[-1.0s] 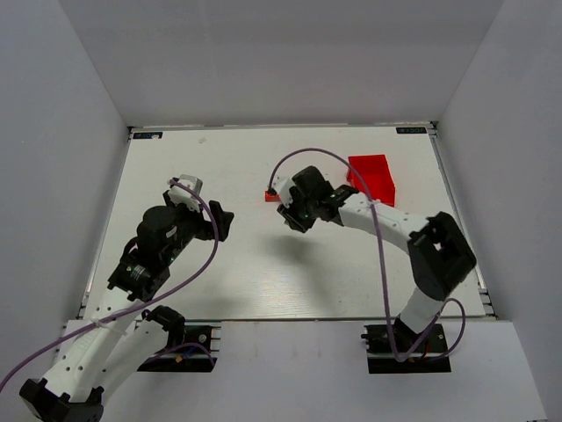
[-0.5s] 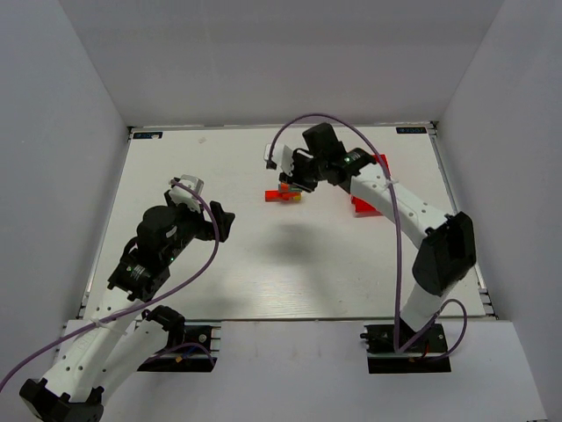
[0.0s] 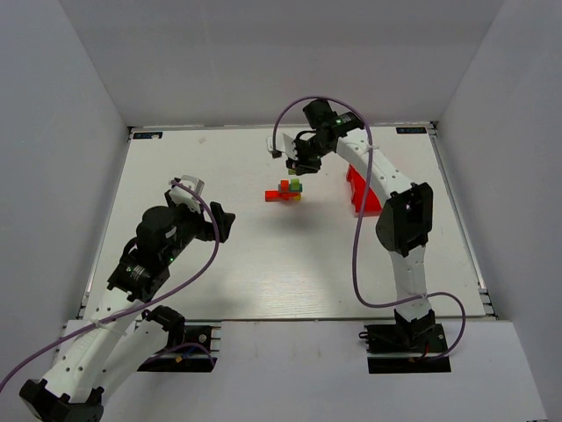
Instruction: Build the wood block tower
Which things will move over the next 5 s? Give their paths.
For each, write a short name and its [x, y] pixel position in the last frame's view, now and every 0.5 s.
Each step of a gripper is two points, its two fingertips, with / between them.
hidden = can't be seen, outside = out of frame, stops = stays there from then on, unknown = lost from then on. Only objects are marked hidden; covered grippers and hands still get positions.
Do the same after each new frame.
lime green wood block: [297, 171] [294, 180] [292, 179] stops
robot's right gripper: [297, 174]/[296, 167] [296, 183]/[294, 176] [293, 182]/[292, 176] [290, 184]/[289, 177] [289, 185]/[288, 179] [290, 185]/[289, 178] [290, 186]/[289, 180] [290, 185]/[289, 179] [290, 185]/[289, 179] [290, 185]/[289, 179] [291, 191]/[288, 173]

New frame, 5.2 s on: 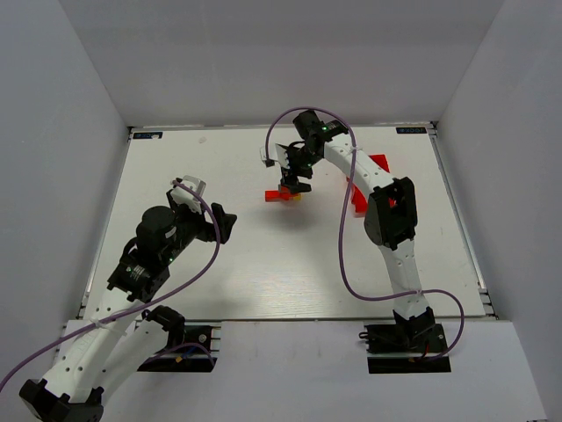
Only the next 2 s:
robot's right gripper: [292, 194]/[288, 171] [304, 201]/[303, 174] [332, 230]/[350, 208] [343, 220]/[368, 201] [348, 221]/[373, 204]

